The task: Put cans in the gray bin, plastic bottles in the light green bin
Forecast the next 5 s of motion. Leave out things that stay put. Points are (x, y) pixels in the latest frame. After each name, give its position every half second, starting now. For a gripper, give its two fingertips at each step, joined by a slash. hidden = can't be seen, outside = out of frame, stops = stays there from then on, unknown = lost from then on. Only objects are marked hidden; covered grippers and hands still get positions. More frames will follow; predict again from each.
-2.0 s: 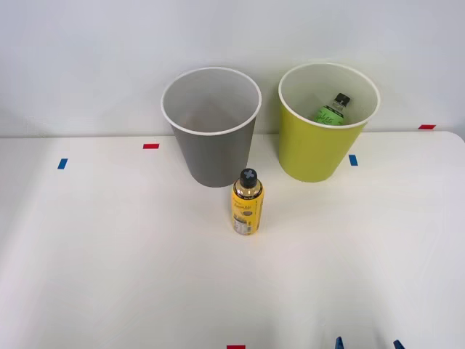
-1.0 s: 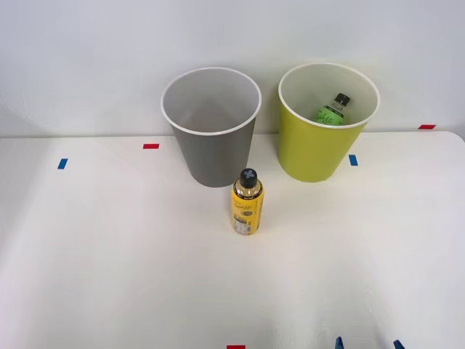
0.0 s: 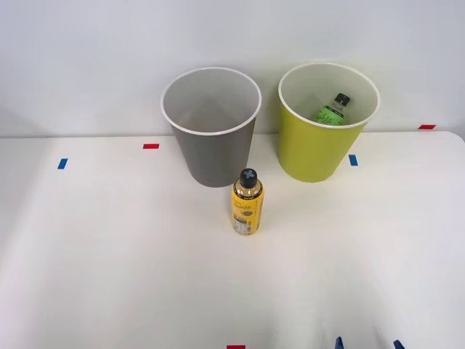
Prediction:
robot's right gripper: (342, 341)/(395, 344) (342, 341)/(395, 344) (341, 342)/(393, 345) (328, 332)/(384, 330) (302, 322)/(357, 307) (282, 281)/(332, 266) (254, 244)/(300, 227) (237, 219)/(281, 202) (227, 200)/(269, 184) (228, 192)/(263, 178) (243, 189)/(251, 186)

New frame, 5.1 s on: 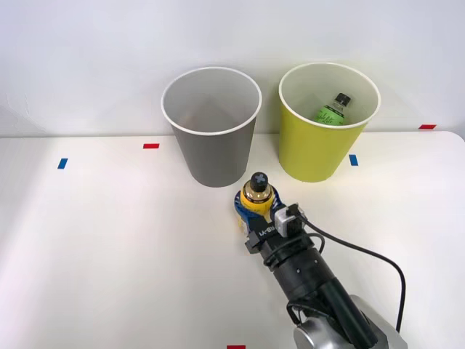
yellow-labeled plastic bottle: (256, 207) (272, 207) (298, 159) (324, 108) (348, 62) (355, 44) (352, 43) (343, 52) (319, 99) stops
robot's right gripper: (245, 189)/(252, 186) (260, 190)/(268, 187) (276, 155)/(285, 152) (314, 88)/(323, 87) (345, 29)/(354, 29) (352, 14)/(361, 15) (350, 16)/(358, 17) (339, 17)/(359, 18) (326, 16)/(376, 18) (338, 42)/(388, 44) (366, 91)/(423, 91)

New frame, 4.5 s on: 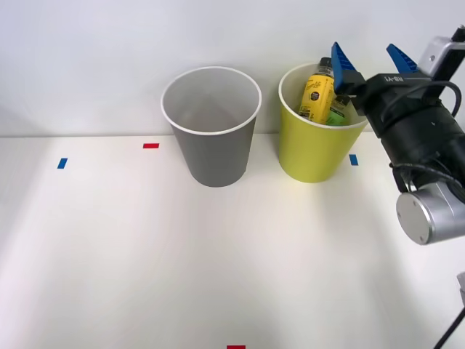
robot's right gripper: (339, 45)/(389, 47) (368, 96)/(425, 95) (403, 158)/outside (407, 213)/outside (413, 232)/outside (410, 247)/outside (398, 267)/(459, 281) (388, 290)/(446, 303) (372, 317)/(434, 324) (360, 333)/(428, 335) (359, 333)/(427, 336)

